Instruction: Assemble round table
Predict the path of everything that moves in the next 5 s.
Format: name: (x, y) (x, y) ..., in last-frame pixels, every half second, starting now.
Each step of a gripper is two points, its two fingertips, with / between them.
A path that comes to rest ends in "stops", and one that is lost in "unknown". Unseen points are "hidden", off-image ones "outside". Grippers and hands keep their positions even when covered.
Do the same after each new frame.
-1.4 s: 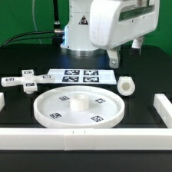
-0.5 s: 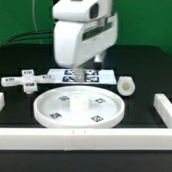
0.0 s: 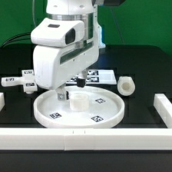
white round tabletop: (79, 107) (79, 107) (79, 107) (79, 107) (79, 108) (78, 108) (91, 110) (104, 112) (113, 112) (114, 112) (115, 112)
gripper: (65, 99)/(79, 87) (73, 107)/(86, 95) (73, 105)/(87, 93) (71, 109)/(85, 96) (72, 108)/(82, 100) (73, 108)/(81, 100) (85, 111)/(93, 103) (98, 113)/(105, 104) (110, 113)/(115, 104) (110, 113)/(116, 104) (105, 112)/(114, 100)

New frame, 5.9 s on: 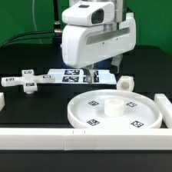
gripper: (93, 82)/(112, 74) (91, 79)/(116, 74) (97, 78)/(125, 76) (105, 78)/(133, 78) (105, 77)/(133, 77) (110, 75)/(137, 75) (111, 78)/(137, 78) (112, 83)/(138, 84) (117, 87)/(134, 87) (118, 85)/(134, 85) (118, 69)/(135, 66)

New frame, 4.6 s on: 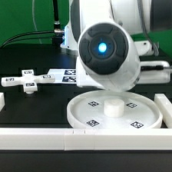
white cylindrical table leg: hidden hidden hidden (127, 65) (124, 66) (120, 67) (119, 73) (118, 78) (117, 82) (116, 84) (115, 85)
gripper: (117, 81)/(134, 80) (118, 71)/(135, 68) (115, 69)/(133, 65) (117, 64)/(136, 60) (112, 57)/(133, 53) (108, 58)/(130, 55) (109, 62)/(129, 59) (107, 69)/(127, 66) (107, 72)/(127, 70) (105, 76)/(125, 73) (104, 76)/(126, 73)

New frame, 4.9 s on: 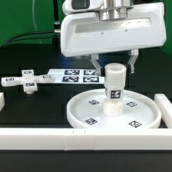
gripper: (104, 76)/(126, 74) (100, 68)/(132, 64) (101, 63)/(134, 58) (101, 70)/(132, 64) (103, 74)/(134, 67) (99, 77)/(130, 71) (100, 79)/(130, 72) (106, 78)/(125, 74) (104, 77)/(125, 75) (108, 74)/(125, 77) (114, 73)/(127, 79)

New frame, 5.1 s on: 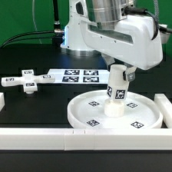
gripper: (115, 73)/(127, 79) (117, 73)/(119, 81) (118, 72)/(118, 82) (115, 72)/(124, 82) (105, 73)/(131, 77) (104, 75)/(136, 74) (106, 77)/(138, 72) (107, 80)/(134, 72) (109, 85)/(127, 73) (113, 83)/(124, 75) (110, 82)/(123, 76)

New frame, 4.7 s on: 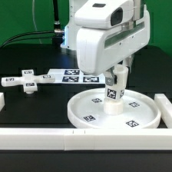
white cylindrical table leg: (116, 85) (115, 85) (113, 85) (112, 85) (113, 85) (115, 86) stops
gripper: (113, 83)/(124, 76) (107, 82)/(123, 76) (104, 81)/(123, 78) (102, 78)/(120, 79) (103, 77)/(119, 80) (112, 77)/(119, 83) (114, 76)/(120, 84) (108, 77)/(125, 83) (106, 78)/(135, 80) (103, 80)/(135, 78) (104, 82)/(134, 77)

